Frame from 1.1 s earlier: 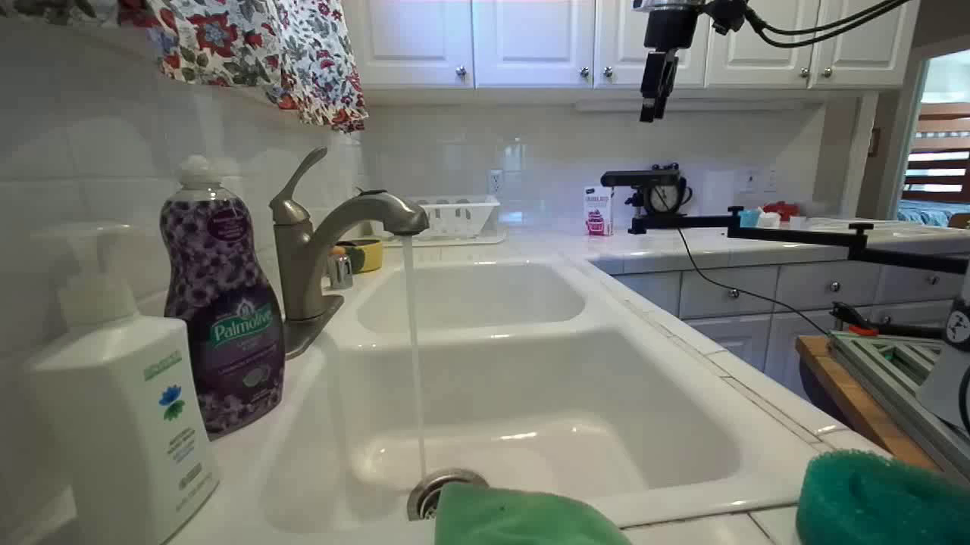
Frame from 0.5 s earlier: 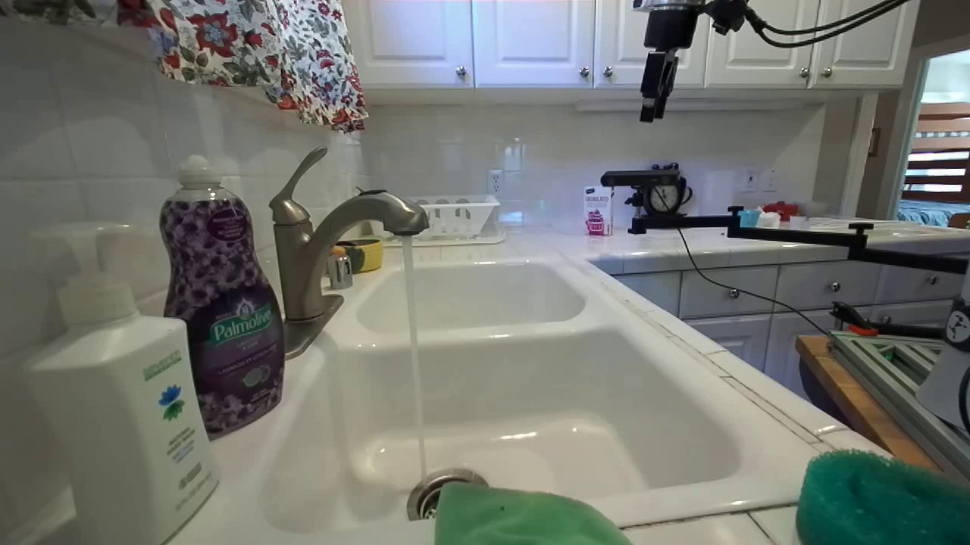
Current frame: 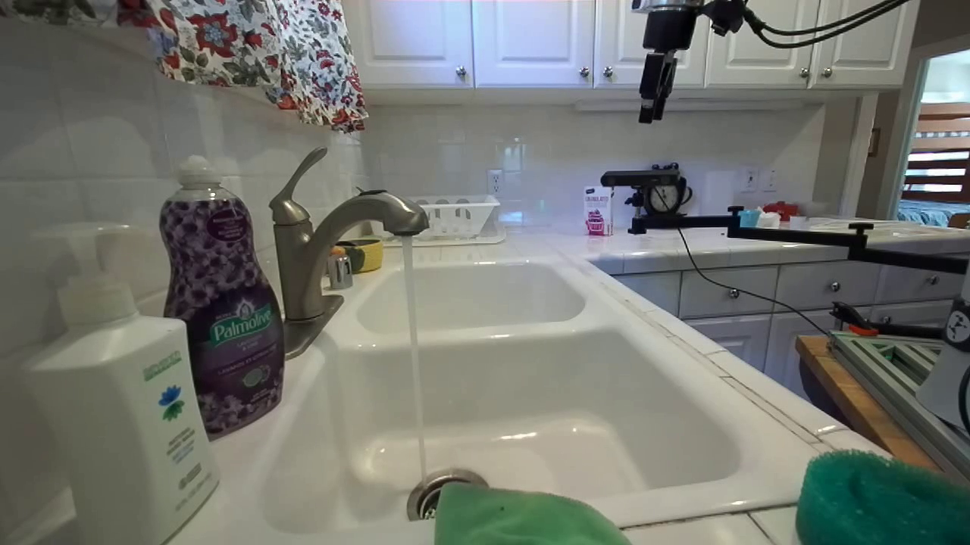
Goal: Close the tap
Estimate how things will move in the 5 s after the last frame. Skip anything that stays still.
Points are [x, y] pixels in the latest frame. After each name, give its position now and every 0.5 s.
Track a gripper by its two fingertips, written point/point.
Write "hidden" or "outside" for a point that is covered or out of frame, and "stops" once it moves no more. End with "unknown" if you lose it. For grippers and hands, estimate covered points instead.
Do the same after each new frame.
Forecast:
gripper: [654, 120]/[645, 124] [618, 142]/[605, 142] [579, 138]/[560, 126] [528, 133]/[502, 110] [470, 128]/[437, 93] [421, 131]/[384, 88] [389, 152]/[349, 109] [373, 157]/[332, 113] [373, 157]/[332, 113] [372, 161]/[331, 118] [360, 170]/[318, 128]

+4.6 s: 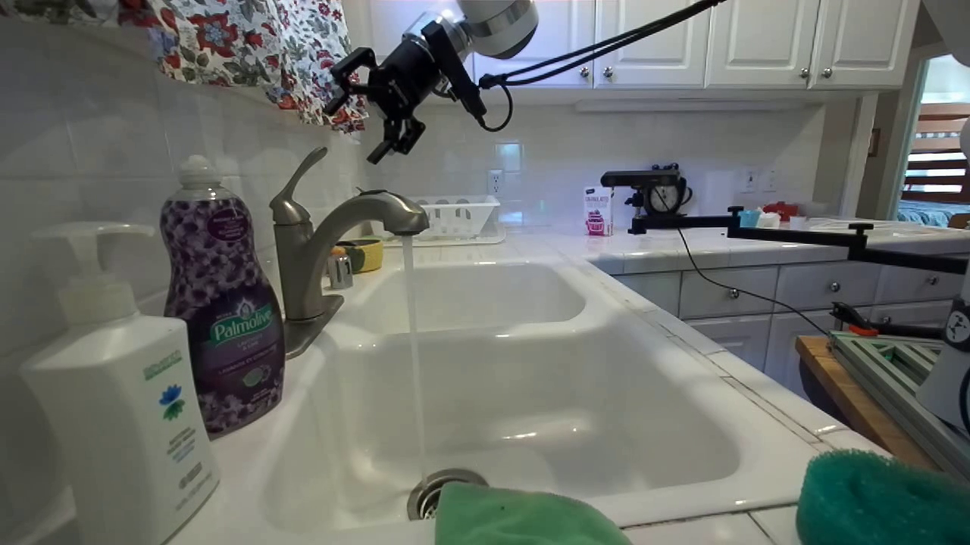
gripper: [371, 162]/[329, 119] [358, 171]/[316, 128] [351, 172]/[310, 131] [355, 185]/[314, 146] [359, 188]/[317, 151] [360, 191]/[318, 153] [371, 202]/[328, 168] [369, 201]/[326, 165] [362, 158]/[318, 117] [409, 129]/[369, 92] [446, 93]/[418, 60]

